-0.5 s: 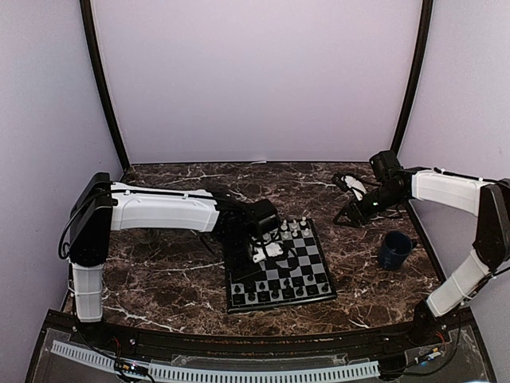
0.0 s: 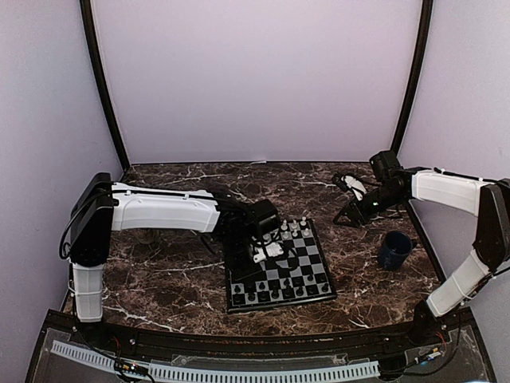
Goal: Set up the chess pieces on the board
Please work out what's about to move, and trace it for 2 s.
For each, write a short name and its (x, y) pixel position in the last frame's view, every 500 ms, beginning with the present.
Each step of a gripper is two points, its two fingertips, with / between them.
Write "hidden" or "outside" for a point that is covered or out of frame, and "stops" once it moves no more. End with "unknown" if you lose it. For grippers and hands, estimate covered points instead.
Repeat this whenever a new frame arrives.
left gripper: (246, 285)/(253, 283) (245, 286)/(254, 283) (241, 240)/(250, 236) (232, 198)/(240, 188) (207, 178)/(214, 150)
right gripper: (334, 221)/(337, 223) (334, 221)/(337, 223) (343, 184)/(354, 194) (352, 149)/(369, 166) (362, 129)/(375, 150)

